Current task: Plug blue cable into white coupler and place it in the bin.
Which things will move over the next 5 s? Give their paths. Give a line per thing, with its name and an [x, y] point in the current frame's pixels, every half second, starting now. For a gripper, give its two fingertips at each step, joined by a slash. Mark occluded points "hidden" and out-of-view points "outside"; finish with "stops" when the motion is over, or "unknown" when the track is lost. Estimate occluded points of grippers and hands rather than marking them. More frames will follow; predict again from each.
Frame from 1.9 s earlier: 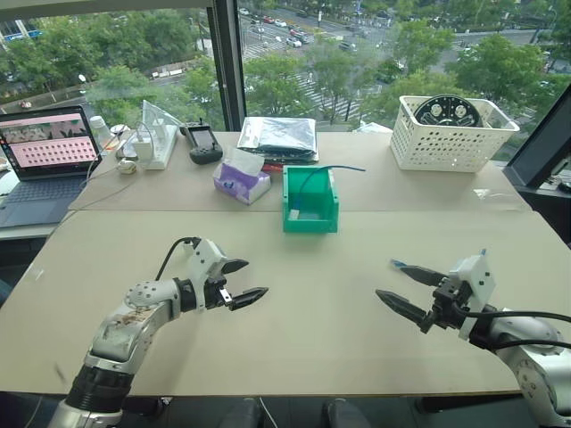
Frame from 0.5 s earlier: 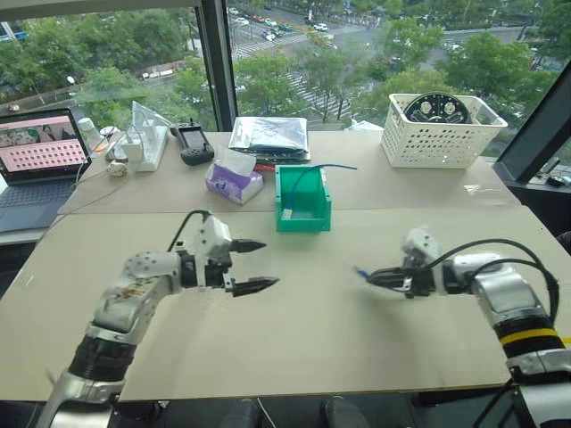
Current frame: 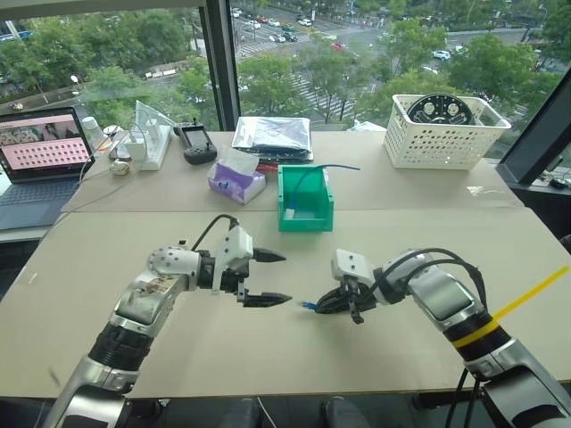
blue cable: [352, 301] [355, 301] [355, 301] [371, 288] [385, 256] [390, 244] [400, 240] [405, 239] [399, 247] [397, 244] [406, 211]
left gripper: [286, 259]/[293, 298] [303, 285]/[300, 325] [312, 288]/[308, 322] [323, 290]/[324, 296] [345, 267]/[347, 272] [355, 261]/[357, 266] [357, 263]/[358, 268] [358, 263]/[360, 268] [358, 264]/[360, 269] [351, 262]/[355, 270] [313, 255]/[328, 270]
right gripper: [317, 305]/[315, 310] [328, 264]/[327, 299] [354, 273]/[345, 309] [369, 294]/[353, 322] [360, 259]/[358, 272] [356, 242]/[358, 250] [360, 243]/[364, 252] [364, 246]/[368, 255] [363, 251]/[368, 260] [366, 249]/[369, 255] [376, 219]/[379, 224]

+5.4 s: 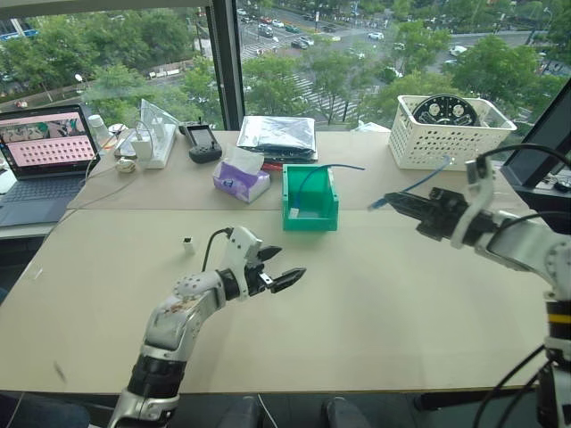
blue cable: [413, 185] [389, 181] [376, 181] [374, 181] [380, 198] [384, 218] [384, 230] [379, 239] [370, 236] [364, 231] [360, 230]
white coupler: [187, 246] [187, 246] [187, 246] [191, 246] [258, 247] [313, 259] [324, 264] stops
left gripper: [283, 249]/[306, 269] [237, 248]/[264, 261] [198, 248]/[227, 253] [188, 244]/[208, 246] [259, 243]/[269, 251] [316, 257]/[322, 267] [326, 262]/[332, 273] [330, 265]/[336, 276] stops
right gripper: [385, 195]/[386, 200] [361, 194]/[363, 199] [349, 195]/[350, 199] [347, 194]/[349, 199] [349, 213]/[350, 218] [350, 231]/[352, 237] [349, 243]/[350, 248] [344, 252]/[347, 258] [340, 253]/[342, 258] [336, 251]/[338, 257] [332, 252]/[334, 257]

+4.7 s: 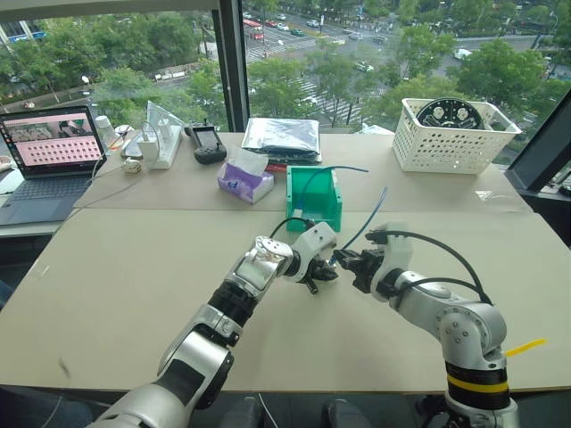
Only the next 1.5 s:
blue cable: [362, 230] [359, 230] [370, 240] [364, 151]
white coupler: [328, 267] [326, 267] [330, 269] [327, 192]
left gripper: [331, 265]/[338, 276] [328, 266]/[335, 276] [323, 265]/[341, 292] [285, 251]/[307, 273]
right gripper: [334, 251]/[335, 257] [331, 252]/[334, 258] [344, 253]/[347, 259] [338, 171]/[341, 177]

